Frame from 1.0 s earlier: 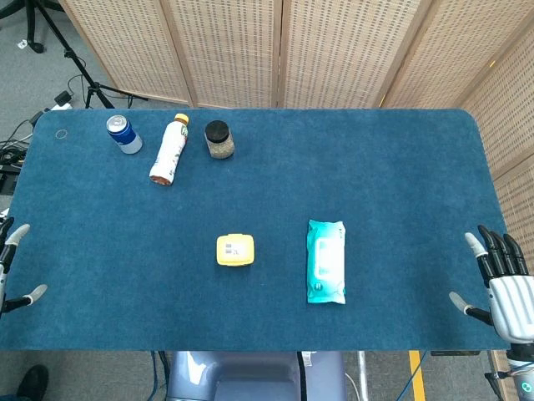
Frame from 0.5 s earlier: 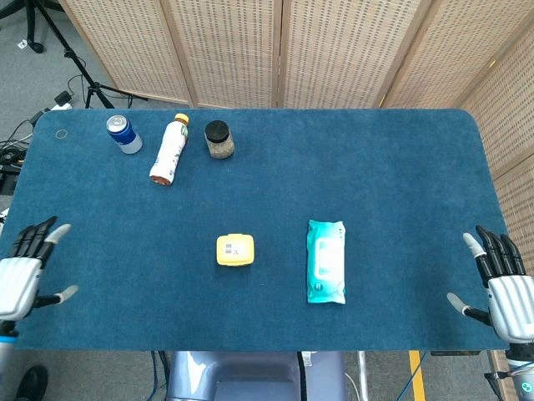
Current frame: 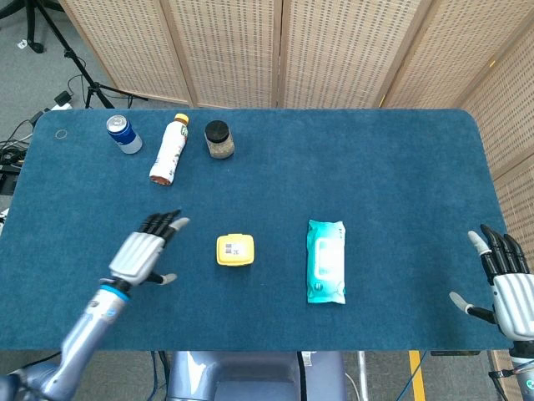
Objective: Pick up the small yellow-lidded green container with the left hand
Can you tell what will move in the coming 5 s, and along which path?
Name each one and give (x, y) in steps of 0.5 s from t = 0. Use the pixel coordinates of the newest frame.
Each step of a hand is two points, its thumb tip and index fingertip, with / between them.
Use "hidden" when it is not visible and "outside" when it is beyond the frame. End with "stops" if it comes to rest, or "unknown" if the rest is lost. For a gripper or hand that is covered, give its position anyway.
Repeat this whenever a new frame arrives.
small green container with yellow lid: (235, 250) (235, 250) (235, 252) (214, 244) (138, 236) (120, 246) (120, 246) (120, 246) (122, 245) (146, 242) (162, 243)
left robot hand: (175, 277)/(189, 220) (219, 276)/(232, 223) (233, 272)/(246, 232) (214, 262)/(228, 225) (138, 253)/(153, 217) (115, 271)/(135, 222) (113, 270)/(133, 219) (120, 268)/(136, 224) (126, 263)/(137, 227) (149, 258)/(154, 225) (159, 258)/(163, 226)

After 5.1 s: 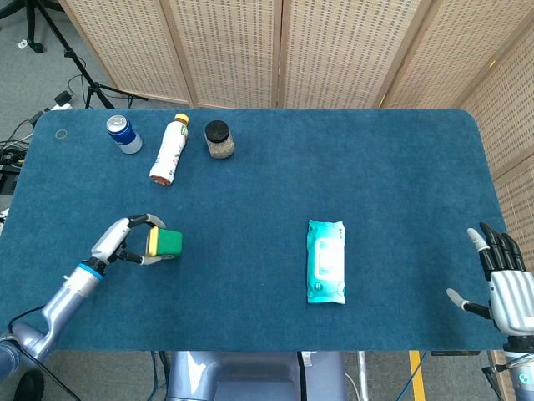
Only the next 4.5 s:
small green container with yellow lid: (164, 243) (157, 247) (157, 247) (157, 247) (157, 247) (157, 247) (162, 243) (178, 238) (188, 241) (187, 251)
left robot hand: (160, 258)/(164, 226) (141, 264)/(149, 213) (136, 264)/(145, 206) (151, 263)/(164, 207) (170, 265)/(180, 213) (168, 265)/(177, 223) (171, 256)/(175, 226) (184, 249)/(186, 220) (189, 250)/(190, 220) (188, 259)/(189, 231)
right robot hand: (448, 291)/(469, 230) (448, 292)/(468, 231) (440, 293)/(454, 234) (441, 293)/(455, 234) (445, 293)/(461, 232) (446, 293)/(463, 232) (447, 292)/(465, 231) (445, 292)/(462, 231) stops

